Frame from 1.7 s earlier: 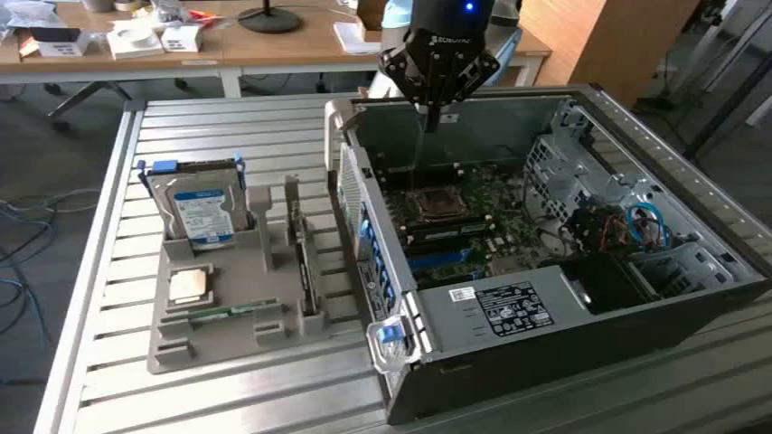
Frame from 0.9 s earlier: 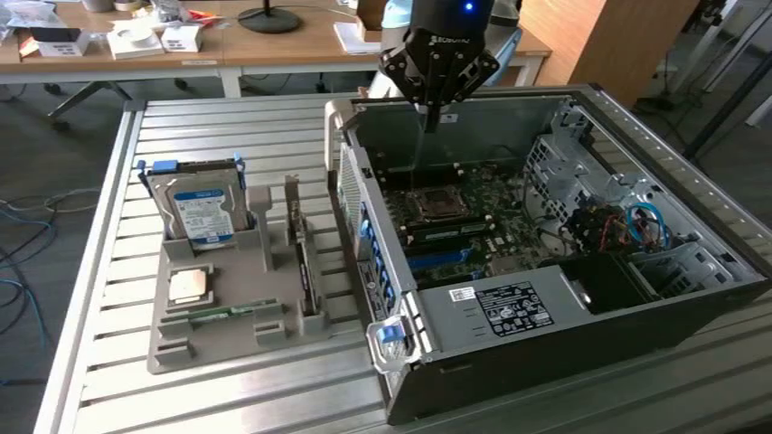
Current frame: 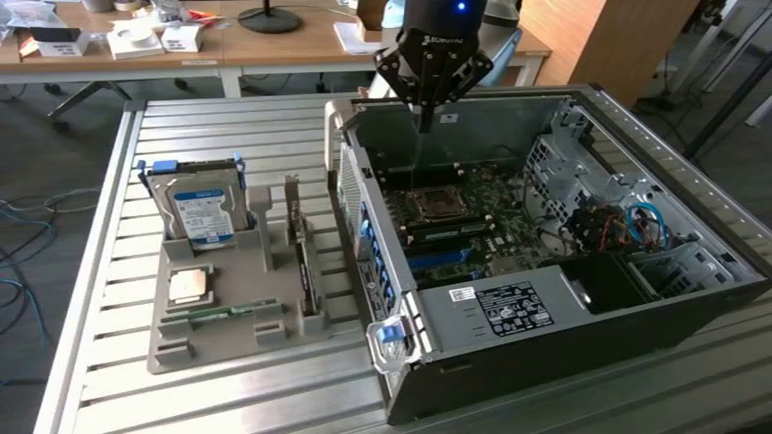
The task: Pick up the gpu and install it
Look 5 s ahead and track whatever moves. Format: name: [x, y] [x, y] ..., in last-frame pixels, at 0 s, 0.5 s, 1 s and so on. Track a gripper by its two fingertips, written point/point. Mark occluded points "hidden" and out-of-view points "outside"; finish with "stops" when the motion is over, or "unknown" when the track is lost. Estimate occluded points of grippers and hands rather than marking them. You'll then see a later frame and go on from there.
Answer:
gripper: [398, 144]/[398, 144] [393, 144]/[393, 144] [388, 145]/[388, 145] [383, 145]/[382, 145] [377, 145]/[377, 145] [370, 145]/[369, 145] [361, 146]/[360, 146] [350, 146]/[349, 146] [338, 147]/[337, 147] [325, 147]/[324, 147] [310, 147]/[309, 147]

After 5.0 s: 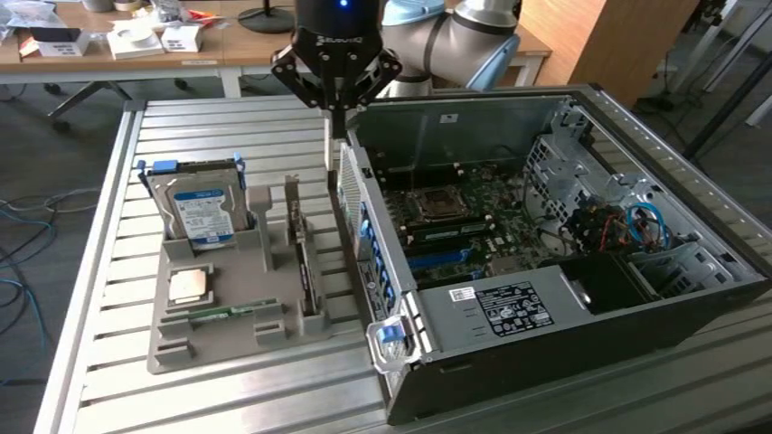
gripper: [310, 147]/[309, 147] [296, 148]/[296, 148] [283, 148]/[282, 148] [272, 149]/[271, 149] [264, 149]/[264, 149] [264, 149]/[263, 149] [261, 149]/[261, 149] [261, 151]/[261, 151] [262, 156]/[262, 156] [263, 162]/[263, 162] [264, 170]/[264, 170]

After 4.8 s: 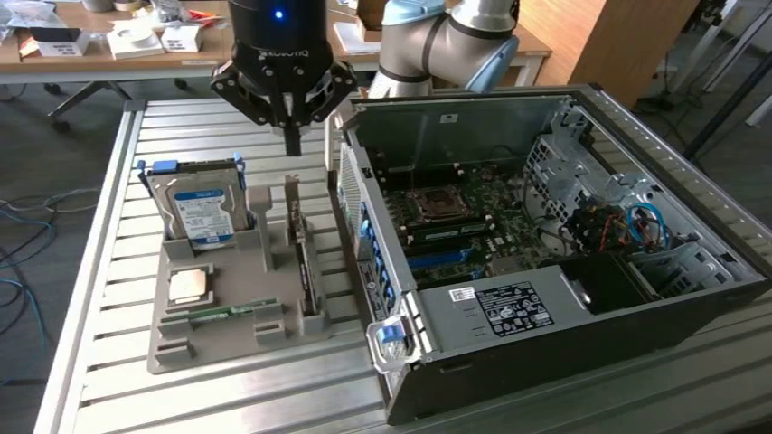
gripper: [264, 167]/[263, 167] [265, 174]/[264, 174] [266, 180]/[265, 180] [267, 184]/[266, 184] [267, 187]/[266, 187] [267, 187]/[266, 187] [267, 187]/[266, 187] [267, 187]/[266, 187] [277, 187]/[256, 187] [287, 185]/[246, 187] [287, 187]/[246, 188]

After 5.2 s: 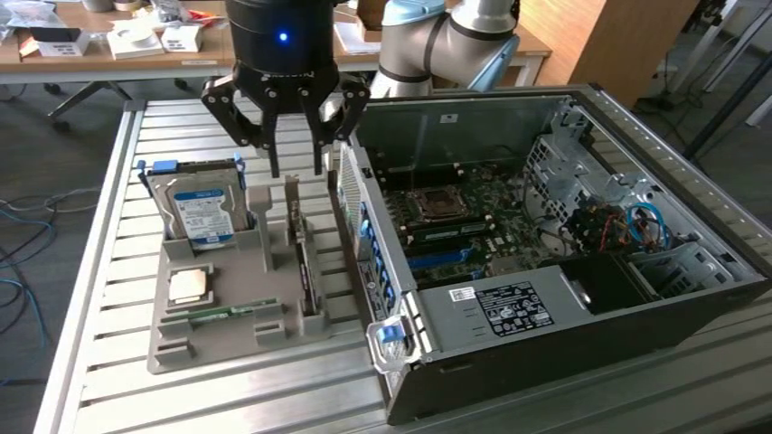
gripper: [287, 188]/[246, 190] [287, 195]/[247, 196] [287, 201]/[247, 202] [287, 207]/[248, 209] [287, 212]/[249, 214] [287, 218]/[249, 220] [287, 223]/[250, 226] [287, 228]/[250, 230] [287, 232]/[251, 234] [287, 236]/[251, 238] [287, 240]/[252, 242]

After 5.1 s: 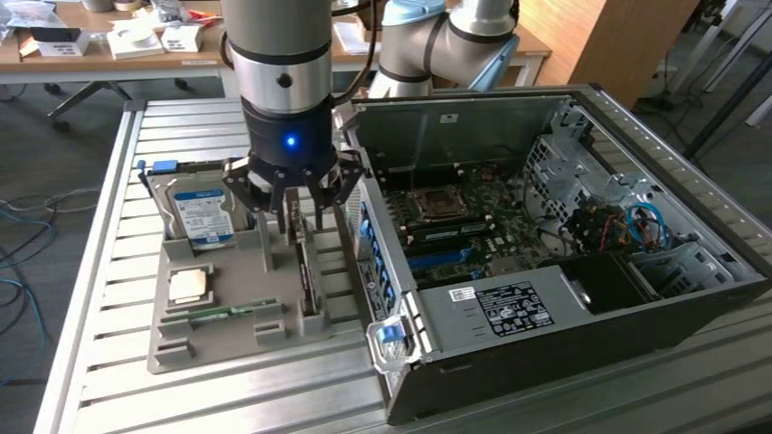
gripper: [287, 241]/[252, 243] [287, 244]/[252, 247] [287, 247]/[252, 250] [287, 251]/[253, 253] [287, 254]/[253, 257] [287, 257]/[253, 260] [287, 260]/[254, 262] [287, 262]/[254, 265] [287, 265]/[254, 268] stops

